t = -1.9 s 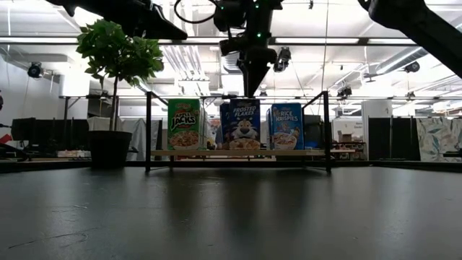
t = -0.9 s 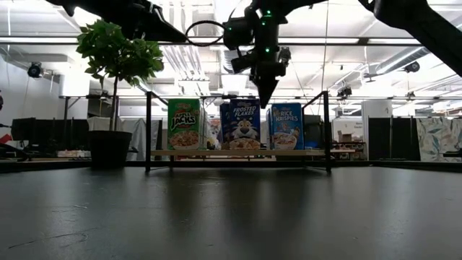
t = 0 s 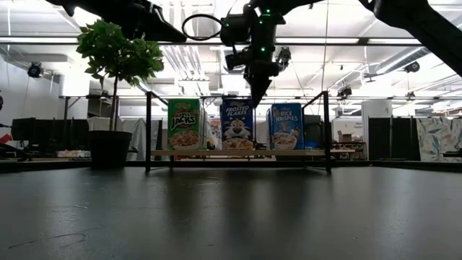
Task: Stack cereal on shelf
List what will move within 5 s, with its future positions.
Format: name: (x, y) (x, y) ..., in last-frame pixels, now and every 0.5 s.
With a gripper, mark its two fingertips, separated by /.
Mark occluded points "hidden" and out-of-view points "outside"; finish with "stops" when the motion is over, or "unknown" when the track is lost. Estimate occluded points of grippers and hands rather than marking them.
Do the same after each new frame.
robot's right gripper: (255, 108)/(255, 108) (253, 107)/(253, 107) (248, 91)/(248, 91) (221, 89)/(221, 89) (203, 53)/(203, 53) (238, 34)/(238, 34) (305, 20)/(305, 20) outside outside outside outside

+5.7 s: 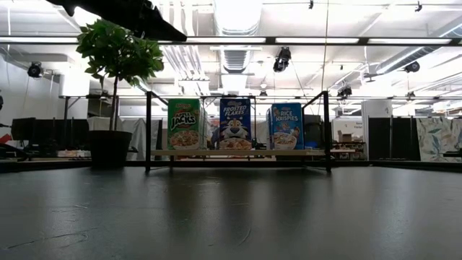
Rice Krispies cereal box: hidden hidden hidden hidden (384, 100) (306, 94) (289, 100) (292, 121) (290, 123) stops
robot's right gripper: outside outside outside outside (371, 66)/(369, 71) (301, 72)/(300, 74) (289, 83)/(285, 81) (289, 102)/(286, 101) (289, 107)/(283, 104) (282, 94)/(277, 91) (276, 89)/(276, 88)

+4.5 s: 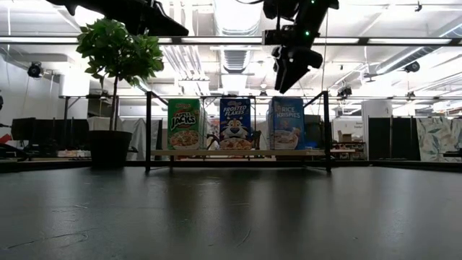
robot's left gripper: (188, 34)/(188, 34) (188, 34)/(188, 34) (188, 35)/(188, 35) (188, 35)/(188, 35) (188, 35)/(188, 35) (188, 35)/(188, 35) (188, 35)/(188, 35) (181, 26)/(181, 26) (150, 27)/(150, 27) (139, 38)/(139, 38) (138, 46)/(138, 46)
robot's right gripper: (282, 94)/(277, 91) (276, 89)/(276, 88) (274, 102)/(274, 102) (280, 102)/(280, 102) (278, 96)/(278, 96) (271, 84)/(271, 84) (253, 78)/(253, 78) (242, 51)/(242, 51) (256, 49)/(256, 49) (280, 51)/(280, 51) (301, 57)/(301, 57)

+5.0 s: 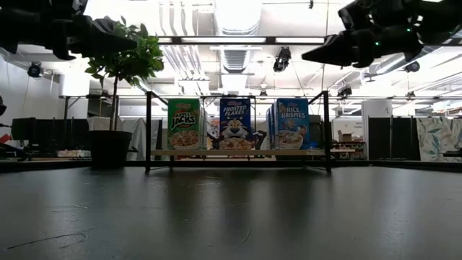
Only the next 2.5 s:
robot's left gripper: (138, 46)/(138, 46) (133, 51)/(133, 51) (124, 50)/(124, 50) (121, 60)/(121, 60) (122, 77)/(122, 77) (118, 71)/(118, 71)
robot's right gripper: (301, 57)/(301, 57) (317, 59)/(317, 59) (328, 64)/(328, 64) (334, 67)/(334, 67) (346, 67)/(346, 67) (354, 72)/(354, 72)

